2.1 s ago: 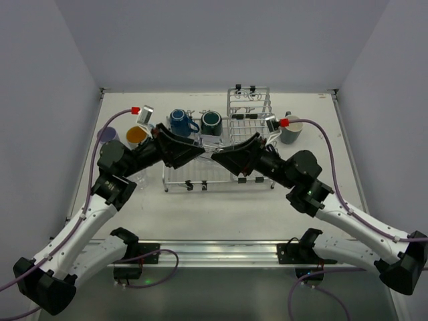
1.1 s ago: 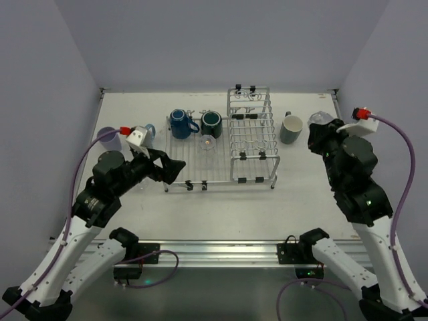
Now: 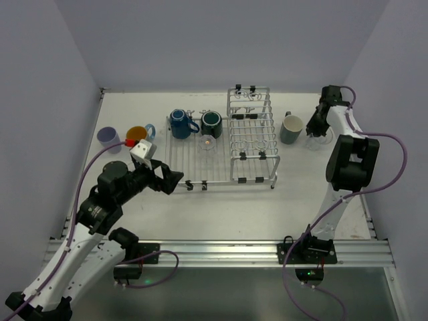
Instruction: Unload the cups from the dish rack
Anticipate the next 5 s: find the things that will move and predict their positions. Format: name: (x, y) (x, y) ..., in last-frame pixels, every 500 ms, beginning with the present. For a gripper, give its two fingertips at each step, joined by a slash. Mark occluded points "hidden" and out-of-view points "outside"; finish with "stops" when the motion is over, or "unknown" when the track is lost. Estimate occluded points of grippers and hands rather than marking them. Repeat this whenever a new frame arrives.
clear glass tumbler: (207, 145) (207, 145) (207, 145) (207, 145) hidden hidden (199, 150) (202, 152) (230, 143) (301, 127) (322, 129)
robot's left gripper: (163, 163)/(183, 173) (165, 162)/(185, 172) (177, 149)/(197, 155) (195, 145)/(215, 150) (202, 142)/(216, 145) (188, 136)/(203, 140) (198, 150)/(206, 157) (200, 153)/(204, 163) (178, 146)/(192, 159) (155, 156)/(178, 165) (158, 160)/(180, 171)
robot's right gripper: (310, 135)/(311, 135) (307, 134)/(313, 137) (309, 112)/(322, 121) (286, 138)/(297, 141) (271, 150)/(281, 150) (248, 162)/(254, 158) (219, 165)/(222, 159) (209, 155)/(210, 152) (216, 146)/(216, 145) (307, 115)/(308, 115) (319, 116)/(320, 116)

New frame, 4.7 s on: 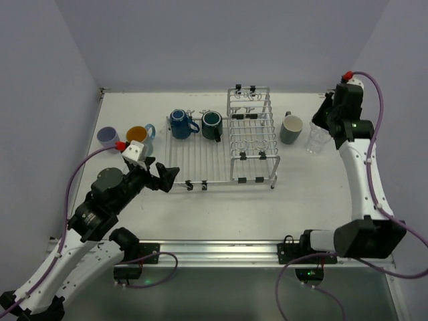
robot's left gripper: (157, 158)/(179, 168) (161, 161)/(181, 173) (161, 161)/(181, 174) (161, 161)/(182, 173) (165, 161)/(186, 171) (170, 142)/(193, 144) (167, 121)/(189, 115) (171, 119)/(192, 114) (172, 120)/(188, 116) (165, 120)/(182, 115) (173, 122)/(187, 122)
robot's right gripper: (317, 116)/(317, 116) (316, 121)/(317, 121) (317, 124)/(318, 124) (316, 125)/(317, 126) (310, 116)/(322, 121) (290, 120)/(307, 127) (271, 152)/(286, 151) (265, 157)/(279, 154) (265, 156)/(278, 153) (260, 157)/(271, 154) (244, 151)/(252, 147)

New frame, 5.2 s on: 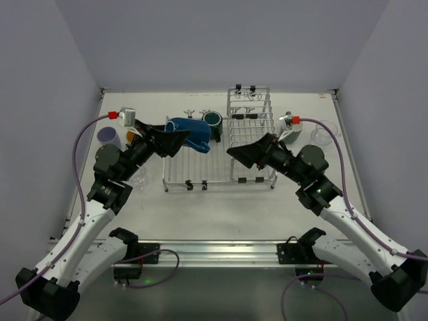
dark blue mug: (189, 133) (194, 144) (196, 149) (197, 154) (217, 150) (310, 133) (298, 154) (295, 162) stops
robot's left gripper: (178, 126)/(189, 130) (187, 138)/(191, 148) (184, 141)/(185, 154) (174, 139)/(181, 158) (157, 134)/(172, 151) (143, 150)/(166, 157) (142, 154)/(165, 161) (146, 155)/(169, 161) (158, 145)/(181, 149) (191, 136)/(213, 136) (204, 116)/(225, 117)
robot's right gripper: (229, 150)/(236, 149) (204, 147)/(207, 145) (194, 146)/(192, 145) (198, 153)/(198, 152) (219, 146)/(219, 146) (305, 123)/(307, 124) (289, 148)/(291, 149) (284, 159)/(286, 160) (280, 145)/(299, 151) (283, 142)/(303, 146) (274, 150)/(293, 152)

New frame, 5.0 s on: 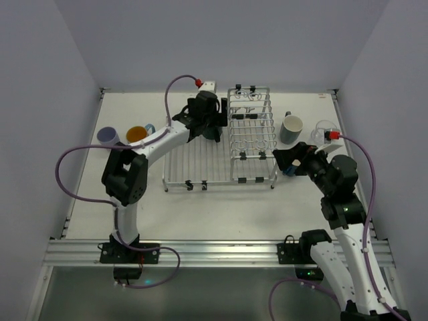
dark green mug: (212, 126) (212, 126) (203, 133) (196, 138) (209, 157) (212, 161) (220, 162) (292, 145) (326, 165) (318, 174) (314, 178)
robot's left gripper: (204, 117)/(226, 117) (202, 117)/(223, 119) (201, 121)/(220, 122) (183, 128)/(203, 129) (201, 145)/(209, 152) (204, 149)/(208, 158) (200, 147)/(204, 159) (167, 136)/(187, 146) (160, 160)/(182, 170) (157, 160)/(179, 171) (157, 160)/(179, 171)
robot's right gripper: (275, 150)/(293, 152) (271, 152)/(290, 152) (269, 153)/(287, 152) (259, 155)/(270, 151) (232, 164)/(236, 160) (212, 170)/(214, 165) (213, 167)/(213, 166) (280, 143)/(281, 143) (324, 159)/(325, 160) (308, 170)/(309, 171) (306, 166)/(311, 171)

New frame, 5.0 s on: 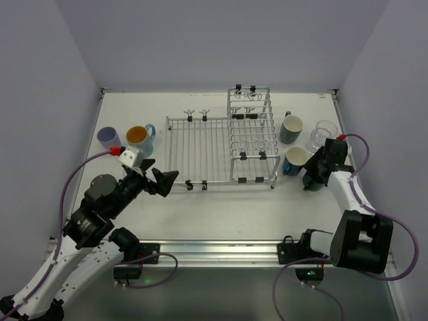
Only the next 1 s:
robot's left gripper: (157, 160)/(179, 171) (156, 159)/(178, 169) (151, 140)/(175, 150)
robot's right gripper: (306, 166)/(311, 171) (308, 151)/(318, 159) (313, 144)/(332, 149)

